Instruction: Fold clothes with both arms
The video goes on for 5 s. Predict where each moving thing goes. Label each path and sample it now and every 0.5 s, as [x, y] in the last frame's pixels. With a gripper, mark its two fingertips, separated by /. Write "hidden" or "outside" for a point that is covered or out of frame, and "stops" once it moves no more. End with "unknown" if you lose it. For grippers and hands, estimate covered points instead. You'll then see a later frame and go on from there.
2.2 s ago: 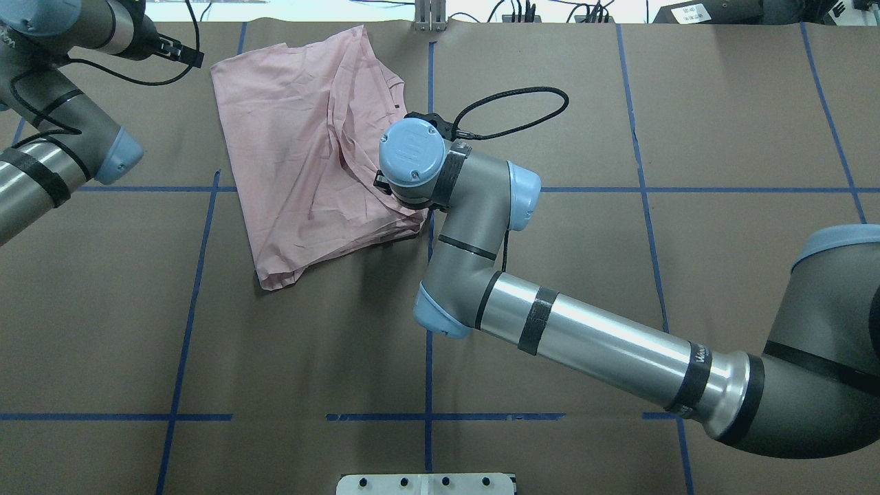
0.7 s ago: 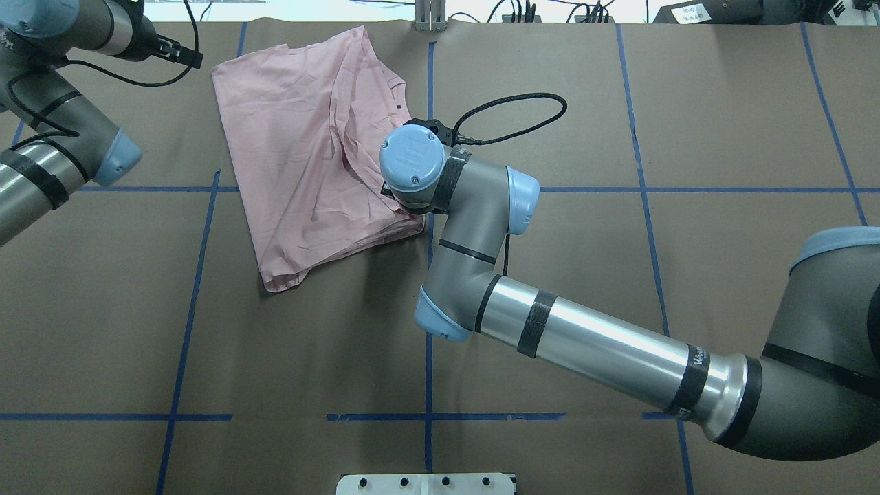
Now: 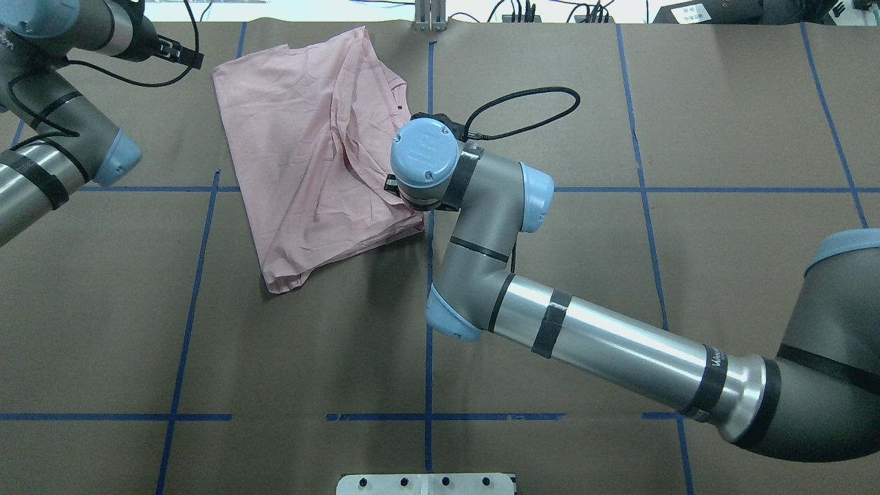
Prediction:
pink shirt: [318, 161] [357, 195] [388, 226] [406, 251] [424, 276] [426, 279] stops
robot's left gripper: [154, 42]/[199, 61] [156, 41]/[201, 60] [164, 43]/[209, 60] [190, 110]/[238, 117] [258, 254]/[309, 251] [307, 367]/[356, 361] [331, 406]/[359, 403] [347, 412]/[371, 410] [348, 414]/[371, 412] [361, 417]/[362, 417] [353, 403]/[354, 403]
robot's right gripper: [423, 204]/[424, 204] [464, 236]/[465, 236] [474, 312]/[476, 312] [488, 345]/[490, 346] [522, 351]/[523, 352] [523, 352]/[524, 353] [520, 353]/[522, 353] stops

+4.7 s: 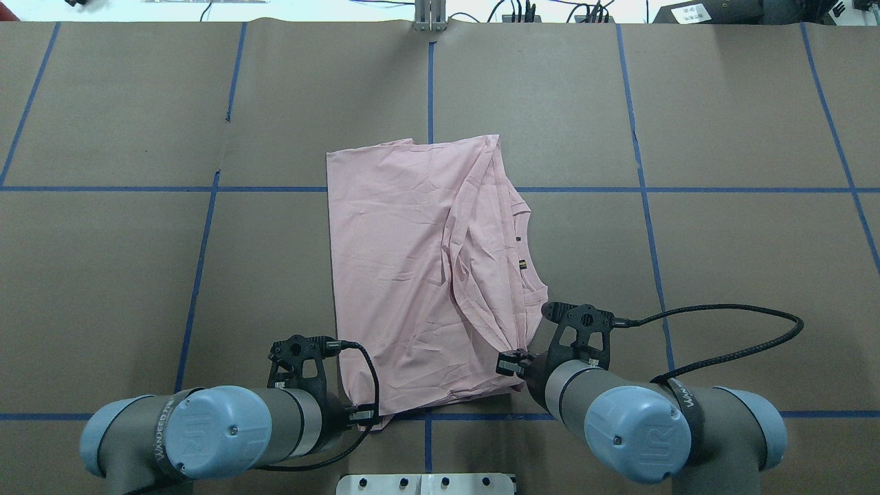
pink shirt: [426, 279] [426, 285] [424, 320] [421, 302] [420, 291] [418, 279] [416, 265] [415, 257] stops
robot's left gripper: [361, 414]/[362, 414] [345, 396]/[346, 396] [324, 404]/[325, 404] [324, 326]/[325, 326] [331, 266]/[332, 266] [312, 194]/[317, 194] [244, 112]/[283, 120] [228, 111]/[277, 123] [180, 101]/[229, 119] [36, 71]/[84, 102] outside
robot's right gripper: [518, 356]/[520, 356] [510, 354]/[512, 354] [503, 361]/[505, 361] [504, 336]/[505, 336] [498, 278]/[500, 278] [481, 203]/[487, 204] [489, 120]/[531, 123] [515, 99]/[565, 98] [593, 90]/[643, 82] [720, 92]/[771, 77] [876, 142]/outside

